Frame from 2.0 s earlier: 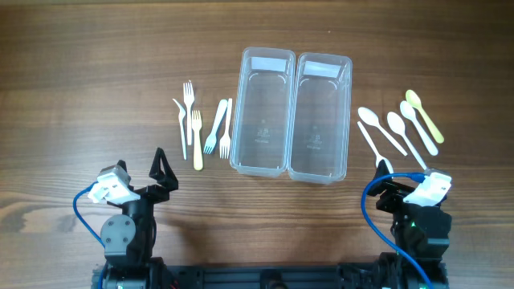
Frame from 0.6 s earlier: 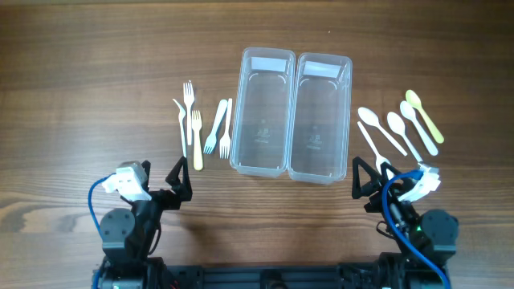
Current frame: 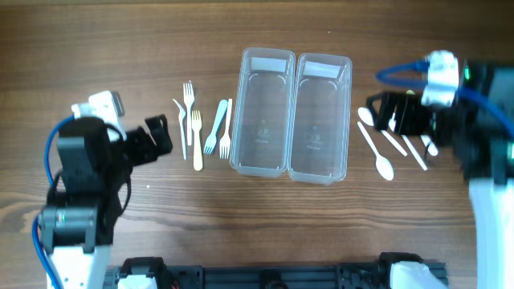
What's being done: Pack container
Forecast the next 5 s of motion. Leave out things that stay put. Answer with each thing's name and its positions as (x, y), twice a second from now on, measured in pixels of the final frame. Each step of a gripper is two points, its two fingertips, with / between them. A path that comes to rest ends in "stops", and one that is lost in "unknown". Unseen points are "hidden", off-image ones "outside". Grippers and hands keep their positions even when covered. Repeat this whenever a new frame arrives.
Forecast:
white plastic spoon: (377, 154) (377, 154) (377, 154) (377, 154) (376, 154) (379, 158) (349, 112) (312, 136) (307, 139) stops
white plastic spoon: (380, 128) (380, 128) (380, 128) (380, 128) (382, 128) hidden hidden hidden hidden (397, 131) (395, 132)
robot's right gripper: (370, 101)/(413, 102) (372, 100)/(413, 100) (367, 133)/(399, 132) (363, 148)/(384, 148) (373, 152)/(376, 152) (378, 157)/(378, 157) (350, 109)/(351, 109) (304, 122)/(316, 122) (384, 80)/(403, 79) (405, 127)/(429, 123) (398, 146)/(414, 143)

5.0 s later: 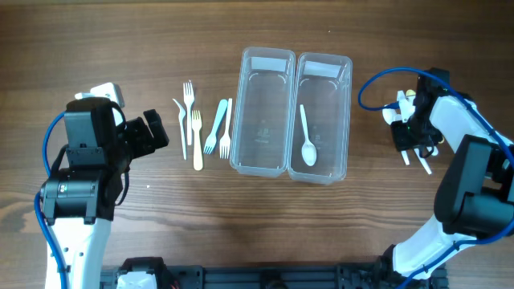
white plastic spoon: (395, 132) (394, 135) (394, 138) (402, 118) (354, 100) (318, 101) (301, 105) stops
white plastic spoon: (412, 141) (404, 140) (396, 139) (403, 118) (355, 100) (329, 118) (319, 135) stops
wide-handled white spoon: (418, 127) (419, 127) (420, 128) (420, 128) hidden hidden (420, 128) (420, 128) (418, 128) (416, 134) (414, 113)
robot's right gripper: (398, 146)/(414, 143) (398, 144)/(407, 145) (387, 142)/(388, 142) (394, 128)/(395, 128) (355, 102)/(356, 102) (307, 110)/(325, 112) (429, 76)/(459, 83) (416, 118)/(438, 120) (412, 120)/(428, 121) (409, 131)/(414, 133) (411, 134)/(413, 136)

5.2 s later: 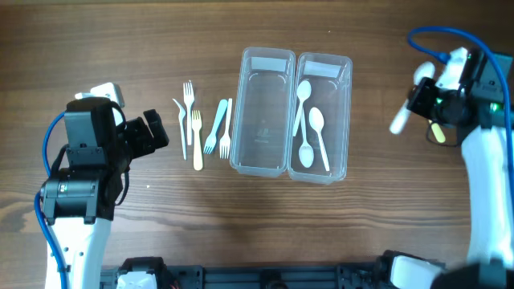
white plastic spoon: (319, 135) (319, 135) (328, 129) (330, 128) stops
wide-handled white spoon: (413, 96) (326, 110) (312, 123) (311, 123) (311, 123) (311, 123) (311, 123) (314, 123) (318, 124) stops
yellow plastic spoon: (428, 113) (428, 113) (428, 113) (428, 113) (427, 114) (422, 126) (387, 106) (338, 116) (312, 143) stops
robot's left gripper: (113, 132)/(157, 119) (113, 132)/(157, 119) (113, 132)/(157, 118) (113, 132)/(157, 119) (113, 132)/(157, 119) (113, 132)/(157, 119) (113, 132)/(157, 119) (113, 132)/(157, 119) (136, 127)/(165, 119) (200, 121)/(200, 121) (244, 140)/(244, 140)
robot's right gripper: (411, 96)/(413, 97) (324, 107)/(328, 107) (389, 59)/(412, 66) (420, 98)/(445, 104) (414, 109)/(432, 111) (417, 126)/(419, 128) (398, 90)/(400, 91) (310, 112)/(319, 114) (381, 77)/(412, 94) (431, 87)/(461, 115) (431, 87)/(461, 115)

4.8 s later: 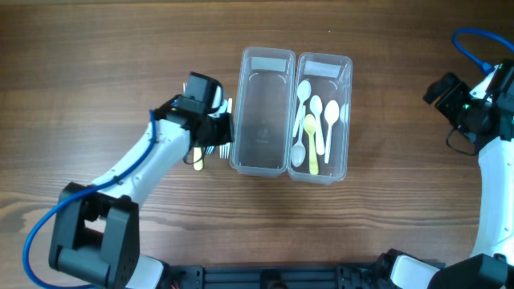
white plastic spoon: (300, 140) (307, 141) (311, 141) stops
yellow plastic fork: (197, 140) (197, 140) (197, 140) (197, 140) (198, 140) (202, 116) (276, 106) (278, 127) (284, 128) stops
thin pale plastic fork: hidden hidden (181, 127) (181, 127) (181, 127) (181, 127) (181, 127) (181, 127) (181, 127) (187, 123) (204, 113)
clear plastic container: (263, 112) (270, 113) stops
clear plastic container: (320, 118) (327, 118) stops
robot's left gripper: (227, 134)/(227, 134) (235, 141)/(237, 141) (200, 137)/(212, 136) (190, 138)/(205, 136) (197, 141)/(203, 140) (200, 121)/(201, 121) (275, 100)/(275, 100) (250, 105)/(278, 108) (183, 96)/(199, 94) (172, 123)/(185, 121) (183, 129)/(184, 129)

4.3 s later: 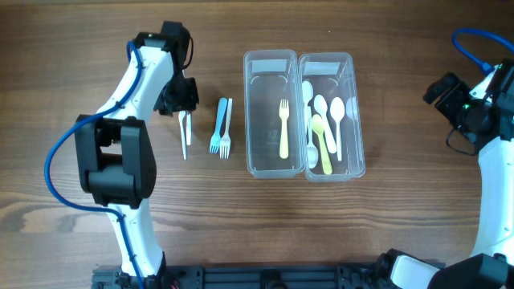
thin pale plastic fork: (181, 127) (198, 116) (215, 106) (232, 97) (249, 109) (261, 117) stops
white plastic fork: (189, 109) (189, 109) (189, 109) (190, 109) (190, 109) (190, 109) (190, 109) (198, 110) (231, 113) (263, 116) (277, 121)
robot's left gripper: (174, 114)/(188, 111) (177, 130)/(187, 128) (182, 135)/(182, 135) (234, 91)/(235, 91) (272, 117)/(282, 118) (226, 91)/(247, 90) (182, 104)/(194, 102) (185, 112)/(197, 111) (190, 120)/(190, 120) (264, 87)/(265, 87) (266, 111)/(291, 111)

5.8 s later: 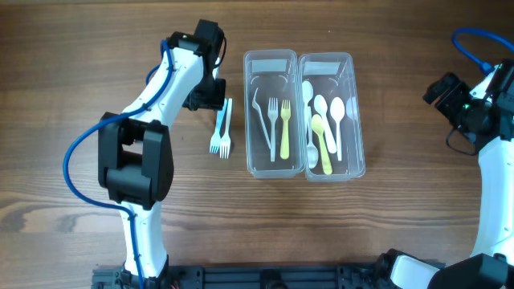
robot's left gripper: (198, 107)/(215, 108) (213, 121)/(230, 123) (213, 127)/(229, 129) (214, 126)/(228, 128) (209, 122)/(227, 124) (206, 120)/(225, 125) (207, 124)/(226, 129) (206, 123)/(225, 128) (201, 119)/(220, 124) (201, 122)/(221, 127) (210, 127)/(210, 127)

